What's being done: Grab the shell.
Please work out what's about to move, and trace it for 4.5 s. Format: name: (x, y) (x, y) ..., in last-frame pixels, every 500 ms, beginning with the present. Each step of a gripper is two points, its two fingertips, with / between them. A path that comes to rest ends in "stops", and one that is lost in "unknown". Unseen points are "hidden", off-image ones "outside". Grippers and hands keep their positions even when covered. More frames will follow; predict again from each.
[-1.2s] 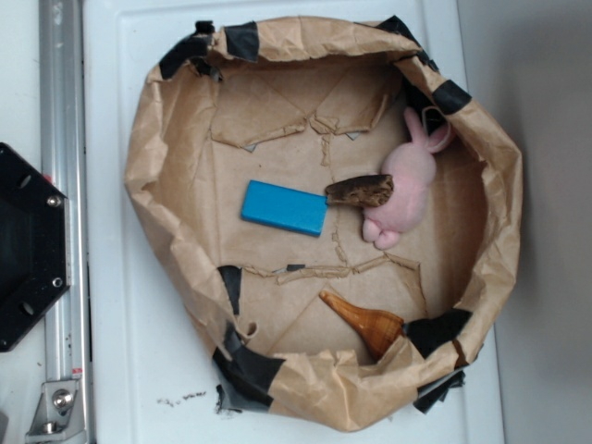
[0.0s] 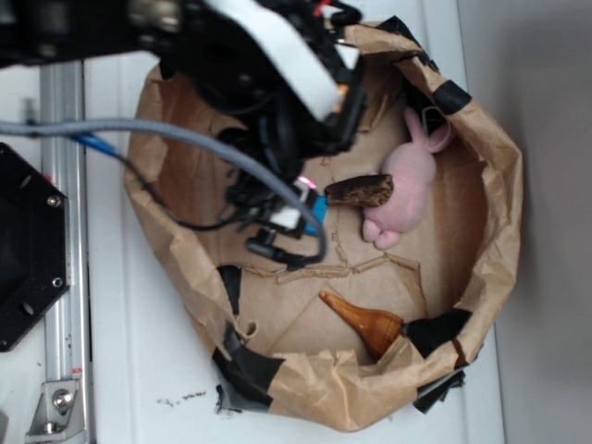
brown spiral shell: (372, 327) (372, 327) (372, 327) hidden hidden hidden (385, 311) hidden hidden hidden
black robot gripper: (270, 166)/(310, 120) (309, 256)/(349, 204) (337, 314)/(370, 260) (347, 326)/(367, 274) (347, 312)/(356, 256) (329, 259)/(336, 191) (335, 245)/(343, 173) (354, 298)/(373, 234) (364, 335)/(389, 281) (379, 338)/(400, 296)

